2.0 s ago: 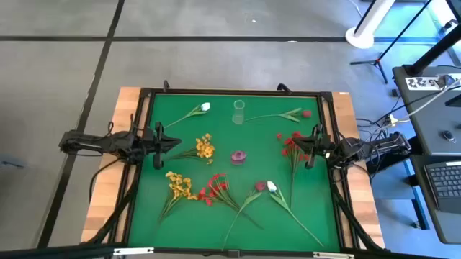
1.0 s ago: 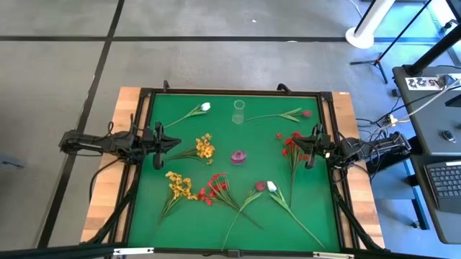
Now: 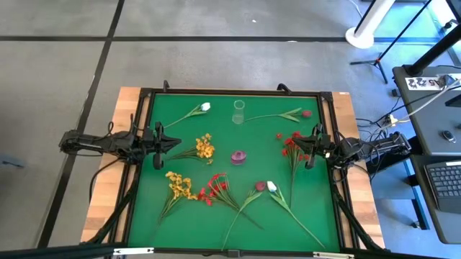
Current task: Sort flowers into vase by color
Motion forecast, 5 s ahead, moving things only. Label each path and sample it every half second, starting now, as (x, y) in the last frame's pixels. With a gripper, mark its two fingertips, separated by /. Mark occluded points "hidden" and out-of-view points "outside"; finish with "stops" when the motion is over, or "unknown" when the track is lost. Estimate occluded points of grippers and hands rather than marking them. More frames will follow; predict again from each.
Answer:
robot's right gripper: (291, 140)/(291, 140) (291, 140)/(291, 140) (291, 140)/(291, 140) (291, 140)/(291, 140) (291, 140)/(291, 140) (291, 140)/(291, 140) (291, 140)/(291, 140) (291, 140)/(291, 140) (291, 140)/(291, 140) (292, 139)/(292, 139) (299, 129)/(299, 129)

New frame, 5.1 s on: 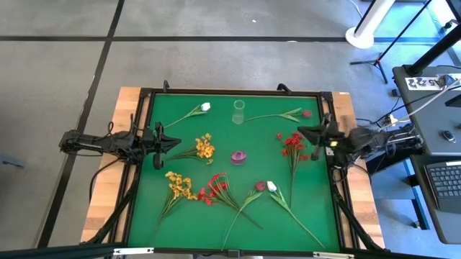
red flower bunch: (292, 157) (292, 157) (292, 157) (292, 157) (292, 157) (292, 155) (291, 152) (287, 151) (278, 147) (272, 142) (272, 142)
robot's right gripper: (295, 130)/(295, 130) (278, 150)/(278, 150) (272, 159)/(272, 159) (288, 155)/(291, 152) (292, 161)/(297, 159) (294, 166)/(300, 163) (292, 165)/(298, 162) (293, 162)/(293, 162) (286, 154)/(286, 154) (284, 151)/(286, 150) (278, 163)/(284, 157)

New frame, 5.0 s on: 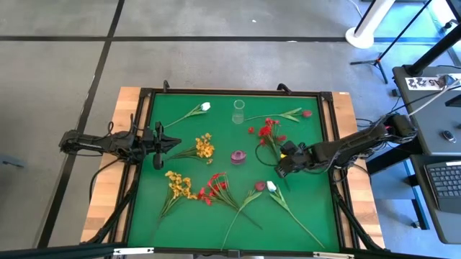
red flower bunch: (272, 142) (272, 142) (267, 146) (267, 121) (239, 124) (231, 128) (227, 123) (223, 125) (216, 128) (209, 138) (208, 138)
robot's right gripper: (278, 163)/(284, 157) (279, 164)/(285, 159) (282, 161)/(283, 161) (278, 141)/(278, 141) (250, 141)/(250, 140) (237, 148)/(237, 148) (233, 138)/(233, 138) (232, 142)/(232, 141) (235, 145)/(237, 139) (252, 141)/(256, 132) (264, 140)/(269, 133)

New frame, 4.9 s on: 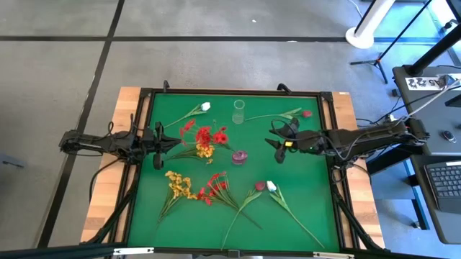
robot's left gripper: (181, 142)/(181, 142) (181, 142)/(181, 142) (171, 155)/(171, 155) (185, 162)/(185, 162) (220, 181)/(220, 181) (231, 196)/(231, 196) (239, 195)/(241, 201) (248, 201)/(250, 208) (241, 201)/(243, 208) (239, 200)/(242, 207) (244, 207)/(244, 207)
robot's right gripper: (265, 139)/(270, 132) (263, 159)/(265, 150) (264, 159)/(267, 150) (265, 155)/(268, 145) (266, 149)/(271, 140) (267, 148)/(271, 139) (269, 154)/(273, 145) (276, 155)/(279, 146) stops

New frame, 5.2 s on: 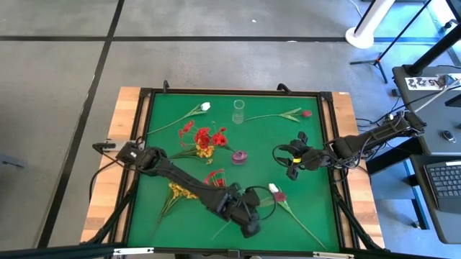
dark pink tulip: (256, 207) (256, 216) (265, 231) (250, 215) (248, 203) (251, 195) (250, 189) (238, 194) (226, 198) (218, 199) (215, 203)
robot's left gripper: (251, 208)/(251, 209) (245, 210)/(245, 210) (258, 234)/(258, 234) (250, 217)/(250, 218) (250, 196)/(250, 196) (252, 195)/(252, 195) (254, 190)/(254, 191) (254, 187)/(254, 188) (240, 189)/(243, 199) (225, 186)/(230, 199) (221, 199)/(224, 210)
robot's right gripper: (276, 158)/(279, 149) (271, 163)/(273, 153) (277, 186)/(275, 173) (275, 192)/(272, 180) (255, 205)/(253, 193) (247, 200)/(244, 189) (246, 199)/(245, 192) (245, 194)/(245, 194) (247, 186)/(247, 186) (252, 178)/(252, 178) (256, 188)/(255, 185)

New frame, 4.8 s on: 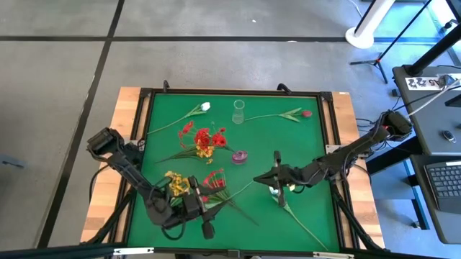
dark pink tulip: (215, 203) (215, 204) (215, 202) (215, 199) (215, 196) (213, 190) (236, 160) (241, 155) (242, 157) (237, 157) (232, 161)
robot's left gripper: (224, 191)/(228, 202) (219, 202)/(222, 211) (219, 202)/(222, 211) (218, 202)/(221, 211) (218, 202)/(221, 211) (210, 202)/(214, 211) (211, 196)/(215, 206) (246, 162)/(249, 171) (250, 157)/(253, 166) (250, 155)/(252, 164) (245, 162)/(245, 162)
robot's right gripper: (254, 180)/(254, 180) (253, 194)/(252, 187) (238, 200)/(236, 192) (237, 198)/(236, 190) (237, 193)/(237, 192) (248, 185)/(248, 185) (258, 172)/(258, 172) (260, 172)/(260, 172) stops

